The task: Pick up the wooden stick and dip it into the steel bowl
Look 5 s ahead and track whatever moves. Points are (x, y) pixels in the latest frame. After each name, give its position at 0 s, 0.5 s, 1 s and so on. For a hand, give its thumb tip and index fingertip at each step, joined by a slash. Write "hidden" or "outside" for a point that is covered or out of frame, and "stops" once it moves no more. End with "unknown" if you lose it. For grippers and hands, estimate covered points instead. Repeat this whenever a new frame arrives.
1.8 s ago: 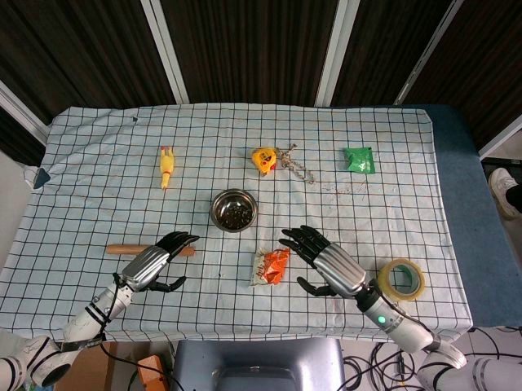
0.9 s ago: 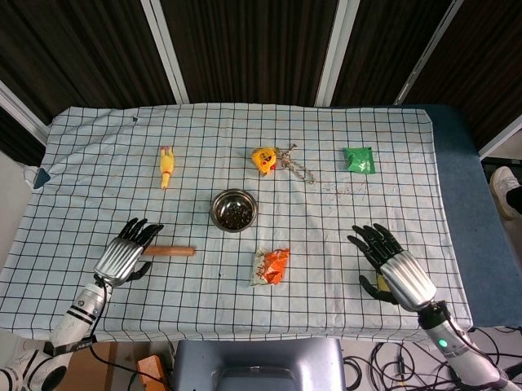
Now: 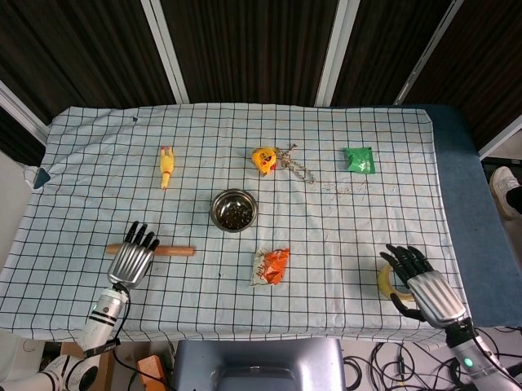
wooden stick: (150, 250) (150, 250) (154, 249) (148, 235) (130, 231) (123, 231) (126, 224) (125, 219) stops
left hand: (152, 262)/(158, 240) (157, 259)/(164, 239) (161, 256)/(166, 238) (154, 242)/(150, 224) (133, 238)/(131, 223) (126, 236)/(129, 224) (129, 229)/(131, 217) (130, 224)/(133, 208) (132, 220)/(135, 199) (138, 217)/(140, 195) (139, 210)/(145, 200)

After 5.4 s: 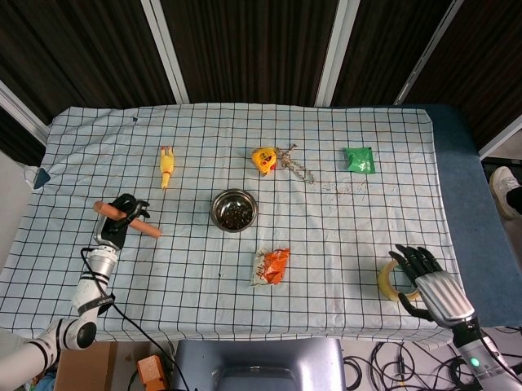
wooden stick: (127, 219) (133, 209) (129, 207) (147, 193) (193, 185) (223, 191) (230, 198) (232, 196) (234, 193) (228, 188) (203, 194)
left hand: (139, 208)/(148, 204) (147, 194)/(150, 203) (140, 199)/(141, 202) (157, 194)/(159, 184) (205, 188)/(207, 175) (236, 192)/(235, 180) (243, 196)/(241, 186) (246, 194)/(243, 184) (248, 191)/(245, 180) (245, 191)/(244, 179) (220, 203)/(221, 187)
right hand: (400, 294)/(389, 253) (403, 292)/(391, 251) (402, 294)/(392, 252) (399, 297)/(387, 256) (404, 297)/(392, 254) (410, 294)/(400, 251) (414, 293)/(405, 249) (419, 292)/(410, 248) (423, 291)/(415, 247) (426, 290)/(419, 246) (419, 294)/(411, 250)

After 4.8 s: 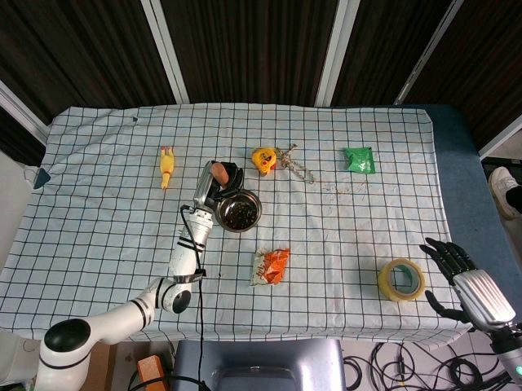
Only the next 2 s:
wooden stick: (219, 175) (179, 222) (153, 232) (163, 229) (172, 214)
left hand: (239, 184)/(238, 169) (193, 232)/(194, 214) (170, 244)/(173, 226) (179, 245)/(182, 213) (173, 247)/(178, 207)
right hand: (427, 291)/(420, 246) (407, 299)/(396, 256) (408, 300)/(396, 256) (408, 300)/(397, 256) (412, 299)/(402, 255)

